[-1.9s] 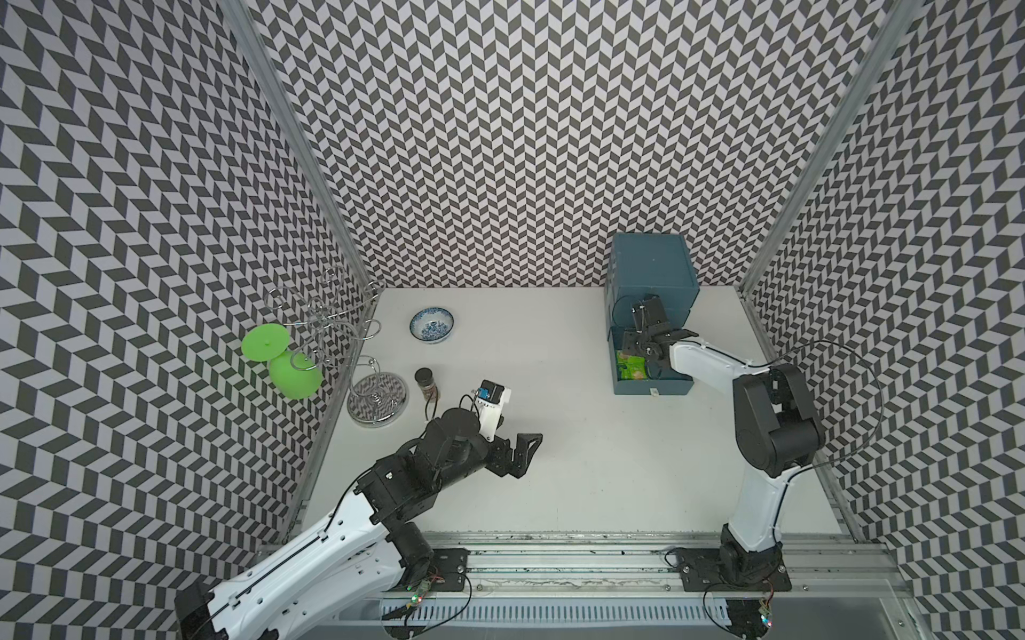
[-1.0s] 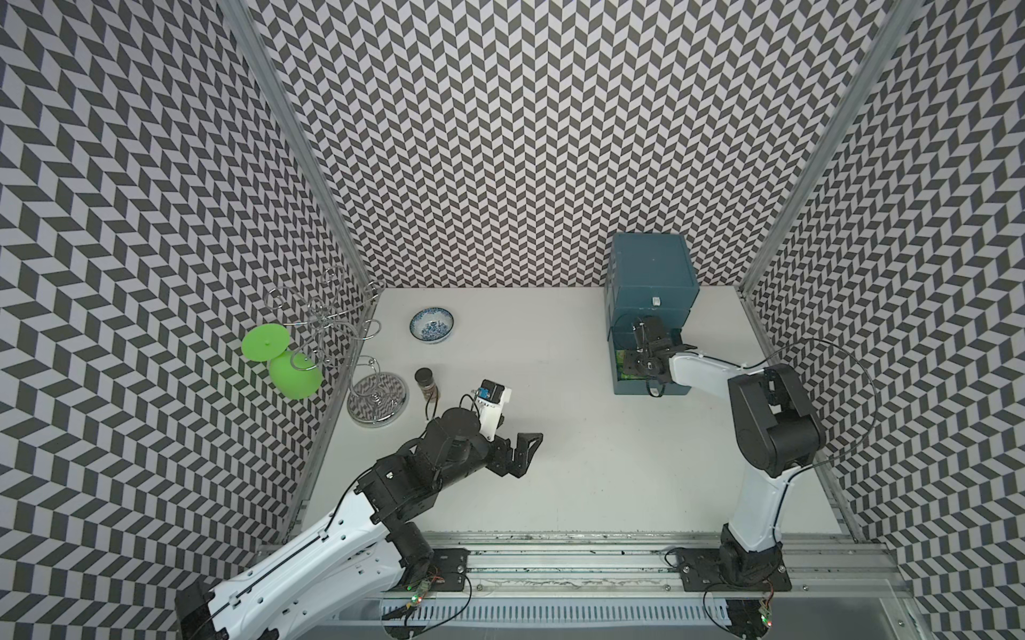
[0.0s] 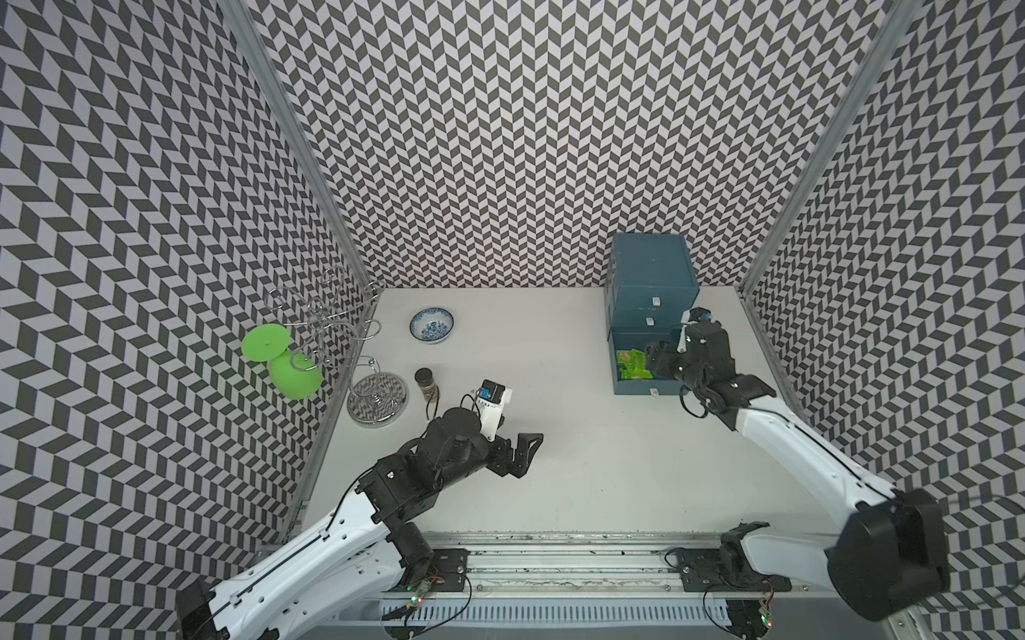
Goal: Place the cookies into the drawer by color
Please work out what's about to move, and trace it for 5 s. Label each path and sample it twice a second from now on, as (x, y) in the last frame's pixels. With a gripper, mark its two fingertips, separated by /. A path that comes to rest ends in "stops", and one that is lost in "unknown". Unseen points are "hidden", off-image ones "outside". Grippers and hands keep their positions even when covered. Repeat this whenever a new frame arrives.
teal drawer: (650, 362) (650, 362) (650, 362) (650, 362) (650, 362) (650, 362) (650, 362) (650, 362) (647, 360) (645, 342) (642, 326)
green cookie packet: (637, 365) (637, 365) (637, 365) (637, 365) (637, 365) (637, 365) (637, 365) (637, 365) (636, 363) (637, 342) (639, 328)
robot's right gripper: (647, 346)/(675, 354) (655, 399)/(679, 414) (659, 418)/(670, 435) (658, 395)/(662, 409) (657, 381)/(659, 392) (655, 396)/(657, 408) (654, 394)/(654, 404) (653, 391)/(652, 394) (648, 390)/(648, 391) (646, 367)/(645, 368) (645, 347)/(644, 348)

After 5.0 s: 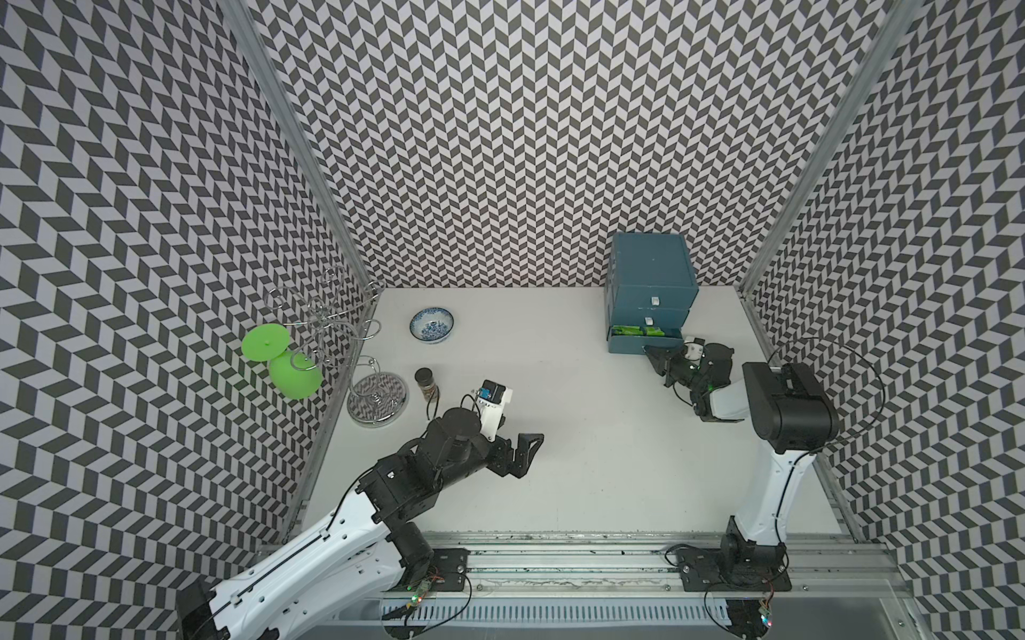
robot's left gripper: (505, 420)/(542, 438) (504, 419)/(542, 438) (504, 419)/(541, 437) (503, 418)/(541, 436) (502, 416)/(539, 435) (501, 416)/(539, 436) (491, 406)/(531, 426) (437, 381)/(479, 385) (434, 371)/(473, 379) (442, 364)/(479, 376) (429, 363)/(467, 371)
robot's right gripper: (645, 347)/(644, 348) (642, 337)/(642, 338) (642, 334)/(644, 343) (664, 326)/(666, 338) (718, 348)/(744, 361) (707, 383)/(741, 397) (697, 371)/(735, 381) (689, 359)/(731, 367) stops

